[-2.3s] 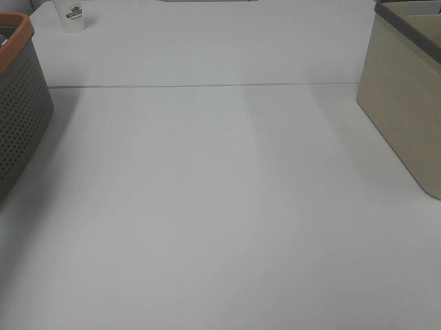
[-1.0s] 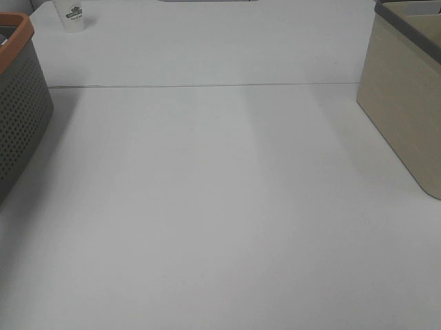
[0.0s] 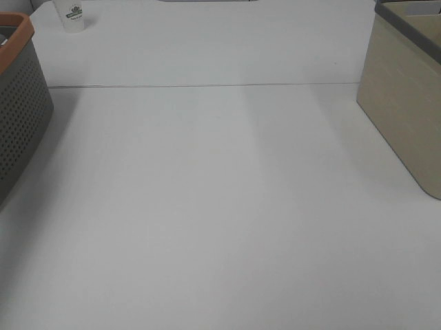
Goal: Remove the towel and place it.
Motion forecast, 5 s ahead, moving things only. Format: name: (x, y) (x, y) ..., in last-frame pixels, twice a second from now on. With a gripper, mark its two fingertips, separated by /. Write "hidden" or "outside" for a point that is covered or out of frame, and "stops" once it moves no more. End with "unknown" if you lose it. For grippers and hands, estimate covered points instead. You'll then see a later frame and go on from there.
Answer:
dark grey towel: hidden hidden hidden hidden (118, 37) (176, 76) (144, 99) (138, 104) (139, 104) (139, 103) (136, 101)
right gripper: outside outside outside outside outside outside outside (366, 124)/(409, 98) (295, 130)/(328, 109) (241, 154)/(271, 132) (168, 155)/(192, 138)

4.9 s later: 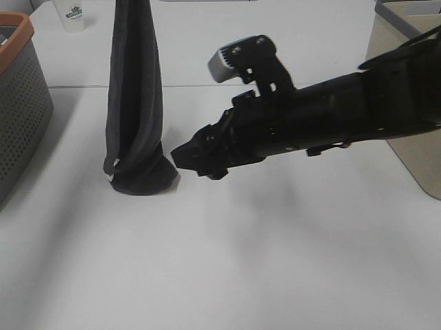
dark grey towel: (136, 102) (134, 99) (136, 93) (148, 91) (162, 90) (155, 81) (145, 71) (135, 61) (189, 49) (149, 77) (165, 84)
right gripper: (173, 157)/(198, 140) (134, 142)/(150, 125) (104, 131)/(123, 118) (108, 129)/(128, 120) (116, 129)/(138, 124) (132, 126)/(148, 120) (149, 122)/(159, 114) (166, 118)/(169, 109) (226, 45)/(227, 37) (194, 136)/(194, 130) (181, 161)/(182, 155)

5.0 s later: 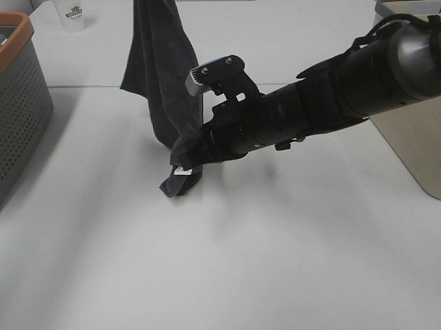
dark grey towel: (165, 84) (172, 88) (180, 92) (180, 91) (179, 89) (179, 89) (179, 89) (183, 87) (206, 63) (211, 66) (216, 61)
right gripper: (181, 161)/(182, 155) (179, 158)/(183, 152) (177, 156)/(183, 150) (180, 161)/(186, 155) (184, 168)/(188, 162) (183, 167)/(186, 162) (181, 156)/(183, 152) (235, 138)/(238, 136) (303, 38)/(306, 35) (327, 9)/(331, 6) outside

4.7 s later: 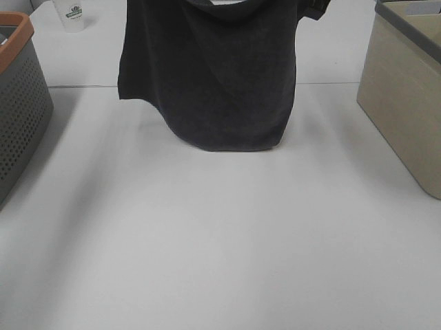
dark grey towel: (215, 70) (217, 53) (219, 44) (219, 84) (219, 125) (219, 151) (218, 161) stops
left gripper: outside outside outside outside outside (141, 124)/(140, 118) (151, 45)/(149, 38) outside outside outside outside
right gripper: (307, 11)/(311, 9) outside outside outside outside (309, 175)/(307, 168) (308, 109)/(305, 101) outside outside outside outside

